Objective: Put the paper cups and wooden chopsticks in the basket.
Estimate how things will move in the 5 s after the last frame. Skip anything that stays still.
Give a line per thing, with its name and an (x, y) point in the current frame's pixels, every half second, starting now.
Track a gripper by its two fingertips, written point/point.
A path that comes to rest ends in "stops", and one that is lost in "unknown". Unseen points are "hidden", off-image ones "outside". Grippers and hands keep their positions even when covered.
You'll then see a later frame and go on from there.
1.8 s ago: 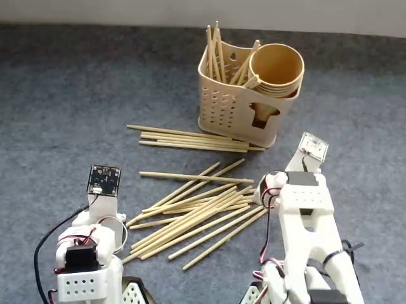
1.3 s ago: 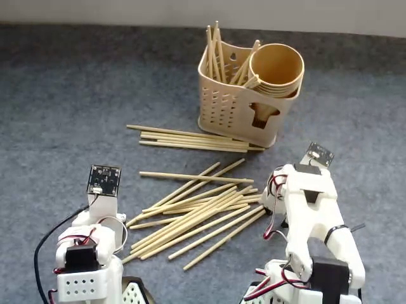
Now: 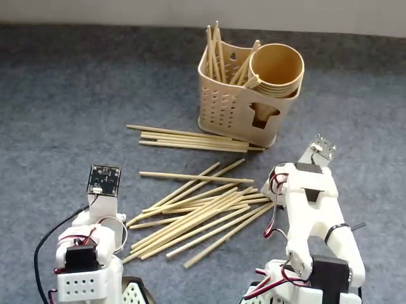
wooden chopstick: (231, 234) (232, 225) (233, 216) (235, 184) (249, 97) (251, 43) (241, 61) (232, 78) (228, 85) (230, 93) (230, 93)
right gripper: (271, 202)/(276, 206) (269, 185)/(273, 189) (266, 168)/(271, 171) (258, 128)/(263, 129) (270, 48)/(276, 49) (276, 4)/(283, 4) (257, 25)/(263, 25) (237, 46)/(244, 47) (230, 54)/(236, 55) (232, 44)/(258, 38) (242, 83)/(268, 77)

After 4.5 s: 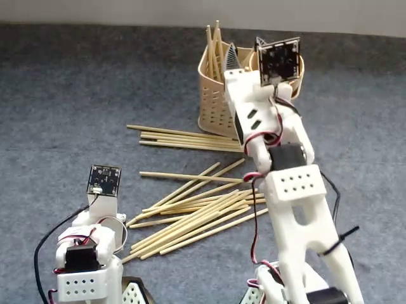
wooden chopstick: (216, 231) (216, 231) (216, 231) (216, 231) (216, 231) (222, 238) (229, 247) (236, 253) (241, 250) (244, 237) (246, 220)
right gripper: (232, 44)/(258, 38) (242, 83)/(268, 77) (251, 132)/(276, 129) (258, 181)/(280, 181) (257, 202)/(279, 205) (259, 206)/(276, 210) (262, 206)/(272, 210) (265, 205)/(270, 208) (272, 198)/(278, 201) (277, 183)/(282, 186) (281, 164)/(286, 167)

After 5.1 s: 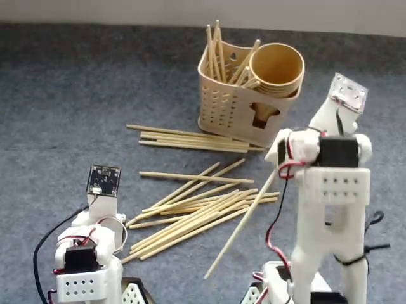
wooden chopstick: (246, 217) (252, 182) (259, 110) (259, 83) (259, 56) (244, 71) (234, 90) stops
right gripper: (282, 160)/(287, 163) (291, 125)/(298, 128) (305, 61)/(313, 67) (298, 36)/(305, 40) (290, 10)/(297, 13) (256, 16)/(271, 14) (236, 63)/(257, 58) (236, 123)/(258, 117) (237, 167)/(257, 167) (235, 184)/(254, 190) (234, 185)/(248, 194)

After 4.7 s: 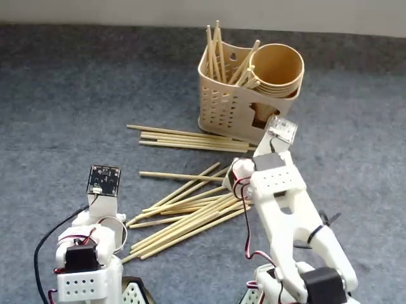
wooden chopstick: (185, 219) (184, 217) (184, 216) (198, 206) (210, 198) (216, 190) (229, 156) (242, 122) (255, 90) (254, 72) (242, 75)
wooden chopstick: (195, 232) (196, 233) (196, 234) (198, 239) (200, 243) stops
wooden chopstick: (192, 229) (192, 229) (192, 229) (195, 234) (198, 239) stops
right gripper: (234, 186)/(251, 196) (233, 185)/(245, 193) (233, 184)/(239, 189) (239, 170)/(244, 175) (245, 158)/(249, 162) (253, 149)/(258, 153) (267, 130)/(273, 133) (282, 111)/(288, 113) (292, 92)/(300, 94) (278, 65)/(285, 67) (256, 53)/(262, 53)

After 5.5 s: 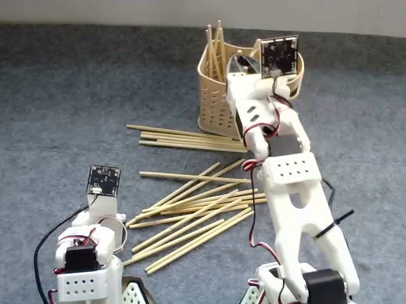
wooden chopstick: (200, 243) (200, 243) (200, 243) (200, 243) (200, 243) (200, 243) (202, 246) (205, 241) (210, 231) (214, 221) (216, 167)
right gripper: (234, 54)/(241, 55) (230, 65)/(249, 62) (233, 107)/(251, 105) (236, 149)/(254, 147) (238, 190)/(255, 189) (239, 211)/(255, 213) (240, 213)/(250, 215) (237, 201)/(243, 202) (232, 184)/(237, 185) (226, 168)/(232, 168) (222, 114)/(228, 113)

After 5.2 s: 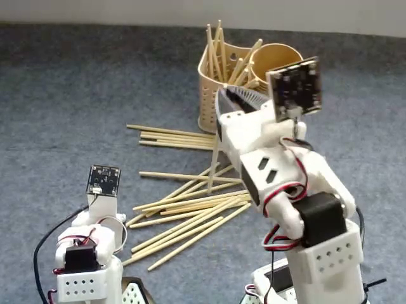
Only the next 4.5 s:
wooden chopstick: (217, 142) (222, 113) (227, 84) (227, 89) (227, 90) (227, 90) (231, 92) (233, 94) stops
right gripper: (221, 89)/(227, 87) (217, 71)/(225, 70) (213, 54)/(222, 52) (227, 59)/(256, 52) (227, 78)/(237, 76) (220, 60)/(225, 59) (232, 40)/(238, 40) (231, 67)/(236, 66) (246, 122)/(251, 121) (252, 161)/(258, 160)

